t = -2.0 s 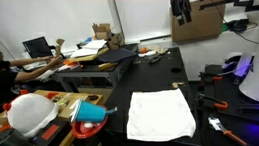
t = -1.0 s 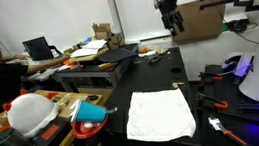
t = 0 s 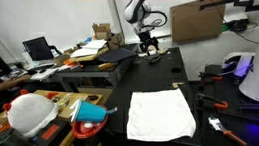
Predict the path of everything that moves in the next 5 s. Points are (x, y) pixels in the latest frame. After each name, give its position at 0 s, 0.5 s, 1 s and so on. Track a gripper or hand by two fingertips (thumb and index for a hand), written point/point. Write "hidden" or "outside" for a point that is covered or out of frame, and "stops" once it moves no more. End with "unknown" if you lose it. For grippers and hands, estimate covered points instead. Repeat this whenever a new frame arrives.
grey cloth: (153, 59) (153, 59) (153, 59) (153, 59) (153, 59) (153, 60) (149, 64) (142, 73) (141, 74) stops
hand on the right: (28, 75)/(32, 76) (40, 64)/(43, 65) (44, 65)/(48, 65) (45, 66)/(49, 67) (43, 68)/(46, 68) stops
gripper: (158, 51)/(150, 56) (155, 53)/(147, 58) (154, 54)/(147, 59) (152, 53)/(147, 58) (151, 56)/(149, 58) (151, 60)/(151, 60) (148, 65)/(148, 65) (141, 75)/(141, 75) (138, 74)/(136, 75) (140, 61)/(133, 64) (141, 69)/(132, 73)

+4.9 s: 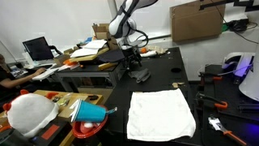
grey cloth: (140, 75) (140, 75) (140, 75) (140, 75) (140, 75) (140, 76) (140, 76) (140, 76) (140, 73) (141, 70) (142, 71)
gripper: (141, 67)/(131, 72) (149, 74)/(140, 79) (149, 76)/(145, 78) (147, 76)/(147, 76) (148, 74)/(144, 76) (150, 72)/(141, 77) (148, 76)/(143, 78) (144, 77)/(144, 77) (140, 66)/(140, 66) (139, 58)/(139, 58) (139, 57)/(133, 56)

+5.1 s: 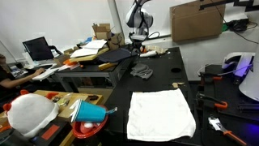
hand on the right: (42, 68)/(45, 69) (42, 68)/(45, 69) (40, 64)/(43, 64) (41, 65)/(44, 65) (42, 65)/(45, 66) (42, 68)/(46, 69) stops
hand on the left: (3, 58)/(1, 55) (3, 58)/(1, 55) (27, 65)/(30, 63) (29, 68)/(32, 67) outside (15, 66)/(16, 63) outside outside outside outside outside
gripper: (139, 57)/(132, 56) (142, 60)/(131, 59) (143, 61)/(133, 62) (141, 61)/(131, 64) (140, 63)/(131, 66) (141, 63)/(131, 67) (142, 66)/(133, 71) (142, 69)/(137, 72) (140, 68)/(140, 69) (142, 58)/(142, 58) (150, 57)/(150, 57)

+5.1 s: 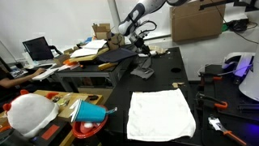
grey cloth: (143, 69) (149, 67) (154, 64) (159, 62) (162, 63) (167, 65) stops
gripper: (151, 57)/(151, 57) (158, 53)/(158, 53) (160, 45)/(162, 46) (157, 42)/(163, 45) (160, 43)/(166, 46) (167, 40)/(174, 42) (171, 41)/(174, 46) (168, 50)/(166, 55) (161, 53)/(155, 58) (157, 60)/(148, 63) (156, 61)/(149, 64)

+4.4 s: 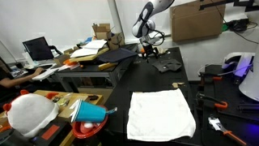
grey cloth: (167, 65) (167, 65) (167, 65) (167, 65) (167, 65) (164, 66) (159, 68) (151, 71) (146, 73) stops
gripper: (157, 59)/(149, 63) (156, 61)/(148, 64) (158, 61)/(155, 62) (157, 62)/(157, 62) (155, 65)/(155, 65) (154, 66)/(153, 66) (146, 70)/(146, 70) (138, 76)/(138, 76) (136, 78)/(134, 78) (152, 61)/(146, 64) (161, 58)/(157, 65)

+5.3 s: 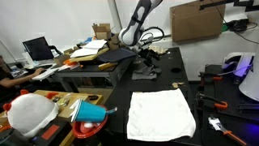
grey cloth: (146, 73) (146, 73) (146, 73) (146, 73) (146, 72) (146, 69) (147, 67) (148, 67) (150, 68) stops
gripper: (159, 61)/(156, 68) (156, 64)/(154, 71) (156, 68)/(154, 72) (156, 70)/(156, 70) (155, 64)/(155, 64) (153, 54)/(153, 54) (150, 51)/(150, 51) (152, 52)/(152, 52) (159, 52)/(160, 53) (159, 48)/(162, 52) (159, 51)/(164, 54)

